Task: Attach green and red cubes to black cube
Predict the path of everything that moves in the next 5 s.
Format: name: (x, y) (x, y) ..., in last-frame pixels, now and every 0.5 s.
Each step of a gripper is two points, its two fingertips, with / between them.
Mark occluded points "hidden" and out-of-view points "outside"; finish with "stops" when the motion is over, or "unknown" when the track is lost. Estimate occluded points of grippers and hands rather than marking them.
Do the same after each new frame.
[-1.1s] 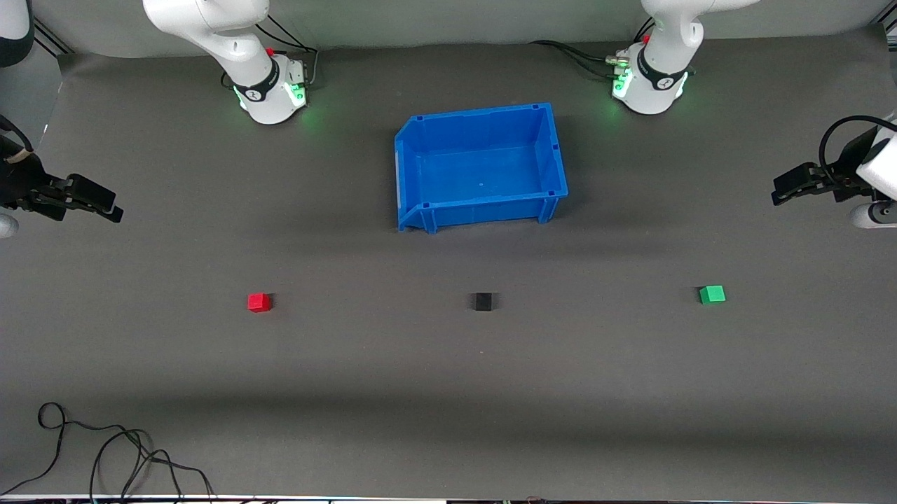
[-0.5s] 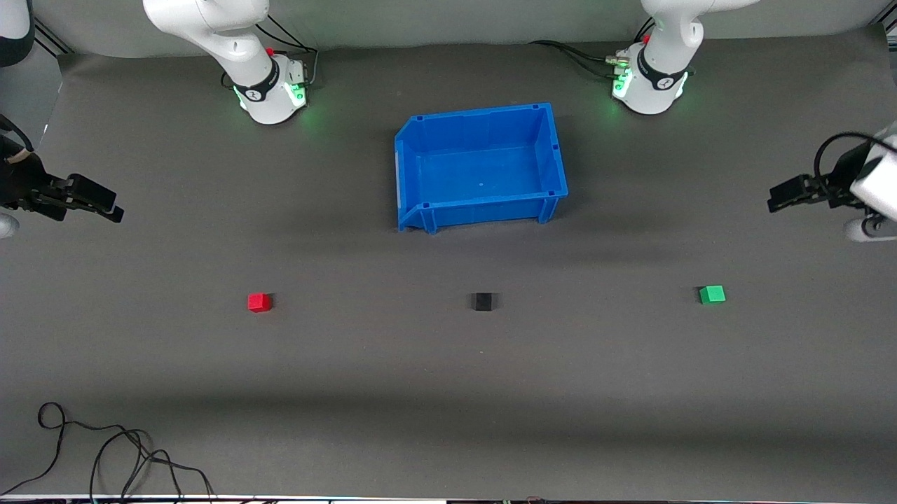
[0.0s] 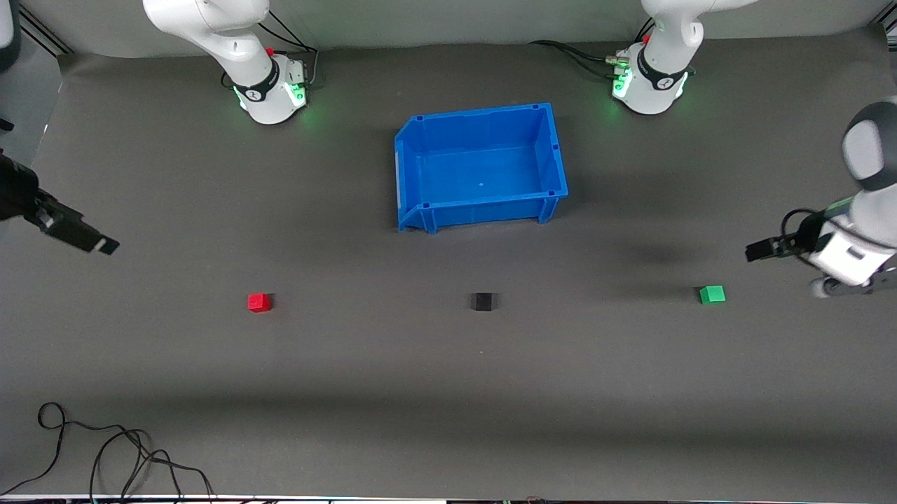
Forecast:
red cube: (259, 302) (259, 302) (259, 302) (259, 302) (259, 302) (260, 303) (262, 305) (263, 307) (340, 302) (419, 298) (458, 294)
green cube: (712, 294) (712, 294) (712, 294) (712, 294) (712, 295) (706, 306) (651, 309) (595, 312) (556, 308) (518, 303) (505, 300)
robot's left gripper: (751, 256)/(798, 248) (715, 285)/(755, 279) (707, 294)/(736, 290) (705, 300)/(729, 297) (707, 302)/(721, 300) (705, 315)/(719, 310) (645, 323)/(653, 310) (599, 322)/(601, 306) (549, 327)/(546, 313) (518, 314)/(515, 300) (511, 306)/(509, 292)
robot's right gripper: (80, 222)/(114, 247) (162, 236)/(173, 281) (217, 265)/(219, 307) (247, 280)/(246, 318) (255, 283)/(256, 319) (254, 290)/(254, 312) (259, 296)/(259, 311) (262, 300)/(262, 316) (336, 300)/(336, 317) (423, 293)/(422, 309) (459, 288)/(459, 303)

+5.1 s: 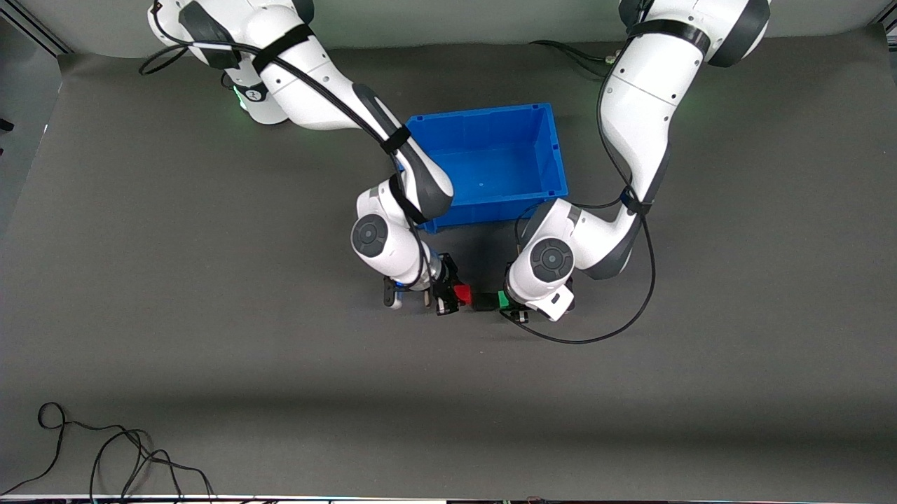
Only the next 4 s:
robot's left gripper: (510, 307)/(508, 293) (499, 305)/(497, 291) (501, 317)/(498, 285) (575, 315)/(587, 275) (688, 284)/(721, 253) (748, 249)/(796, 230) (765, 223)/(820, 211) (777, 206)/(837, 202) (793, 201)/(853, 198)
robot's right gripper: (461, 288)/(461, 304) (464, 290)/(464, 305) (468, 286)/(468, 310) (432, 295)/(435, 334) (329, 266)/(347, 307) (198, 243)/(232, 274) (89, 229)/(136, 241) (57, 232)/(111, 231) (64, 226)/(117, 225)

